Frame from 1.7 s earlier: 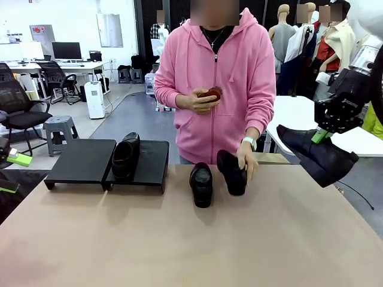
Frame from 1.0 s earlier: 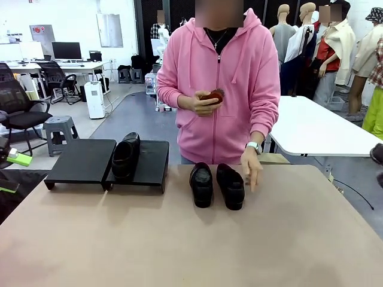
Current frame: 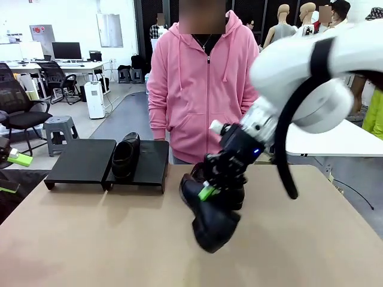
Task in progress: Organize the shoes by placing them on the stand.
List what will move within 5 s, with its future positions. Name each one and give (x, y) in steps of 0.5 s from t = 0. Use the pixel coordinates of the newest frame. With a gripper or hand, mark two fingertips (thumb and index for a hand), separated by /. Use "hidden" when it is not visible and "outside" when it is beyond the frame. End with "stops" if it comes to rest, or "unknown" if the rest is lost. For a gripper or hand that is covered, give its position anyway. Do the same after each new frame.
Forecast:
black leather shoe: (209, 214) (194, 222) (180, 231) (168, 237) stops
robot's left gripper: (30, 163)/(18, 186) (30, 163)/(18, 186) (30, 163)/(18, 186) (30, 163)/(18, 186) (29, 163)/(18, 186) (29, 163)/(18, 186) (29, 163)/(18, 186) (29, 163)/(18, 186) (108, 180)/(80, 199) (175, 185)/(142, 194) (185, 191)/(151, 200)
robot's right gripper: (203, 199)/(202, 198) (171, 226)/(170, 226) (172, 232)/(166, 230) (196, 210)/(178, 200) (345, 204)/(329, 177) (373, 206)/(359, 179) stops

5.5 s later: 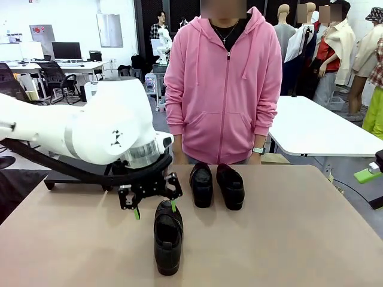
black leather shoe: (168, 237) (168, 237) (168, 237) (168, 237) (170, 230) (169, 210) (160, 186) (151, 162) (148, 151) stops
robot's left gripper: (174, 211)/(141, 217) (172, 236)/(141, 242) (170, 240)/(148, 244) (159, 238)/(153, 239) (159, 234)/(158, 234) (155, 197)/(154, 196) (130, 152)/(129, 152) (133, 157)/(132, 157) (132, 149)/(131, 149) (138, 151)/(137, 151) (140, 152)/(140, 152)

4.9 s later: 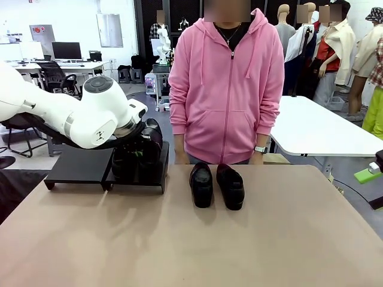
black leather shoe: (150, 150) (150, 156) (150, 159) stops
hand on the left: (189, 163)/(186, 172) (189, 163)/(186, 172) (187, 163)/(184, 172) (185, 164)/(182, 172) (183, 164)/(180, 172) (178, 161)/(175, 167) (177, 161)/(176, 167) (178, 162)/(178, 169) stops
robot's left gripper: (141, 154)/(140, 154) (143, 152)/(141, 152) (148, 144)/(135, 146) (163, 138)/(139, 141) (162, 161)/(135, 171) (60, 164)/(45, 179) (64, 154)/(58, 172) (58, 157)/(50, 174) stops
robot's right gripper: (372, 207)/(357, 180) (372, 207)/(357, 180) (372, 207)/(357, 180) (372, 207)/(357, 180) (372, 207)/(357, 180) (372, 207)/(357, 180) (372, 207)/(357, 180) (372, 207)/(357, 180) (372, 207)/(357, 180) (304, 189)/(280, 169) (225, 176)/(196, 170)

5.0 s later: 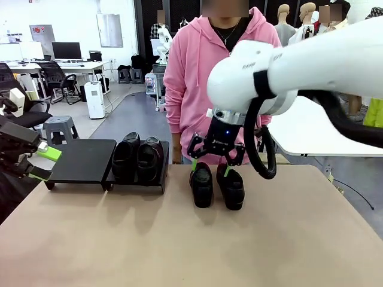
black leather shoe: (202, 185) (202, 185) (202, 185) (202, 185) (202, 185) (202, 185) (201, 185) (201, 185) (200, 187) (202, 189) (209, 226)
robot's right gripper: (225, 176)/(196, 170) (225, 176)/(196, 170) (220, 173)/(196, 167) (217, 180)/(194, 175) (219, 187)/(196, 182) (215, 185)/(192, 179) (214, 183)/(196, 177) (210, 185)/(206, 184) (209, 187)/(208, 187) (211, 180)/(210, 180) (223, 223)/(222, 223)

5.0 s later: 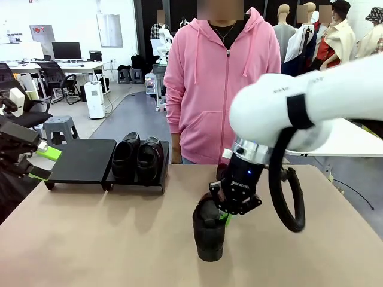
black leather shoe: (209, 226) (207, 231) (153, 249) (131, 240) (130, 238) (131, 241) stops
robot's right gripper: (223, 223)/(222, 223) (222, 229)/(221, 229) (168, 257)/(167, 257) (140, 245)/(139, 245) (138, 245)/(136, 244) (150, 238)/(133, 233) (240, 223)/(212, 209) (352, 206)/(343, 175) (367, 212)/(361, 181) stops

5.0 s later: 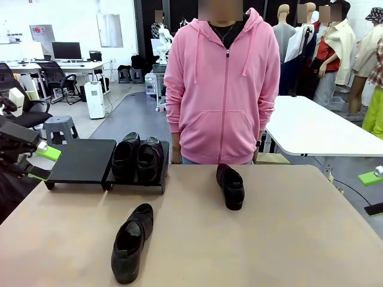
black leather shoe: (132, 243) (132, 243) (132, 243) (132, 243) (132, 243) (132, 243) (132, 243) (132, 243) (120, 241) (59, 235) (20, 199)
robot's left gripper: (58, 157)/(50, 174) (72, 158)/(60, 175) (166, 192)/(131, 198) (164, 191)/(128, 195) (158, 220)/(125, 220) (168, 251)/(136, 250) (161, 241)/(139, 241) (150, 241)/(144, 242) (144, 239)/(143, 239) (84, 230)/(83, 230) outside

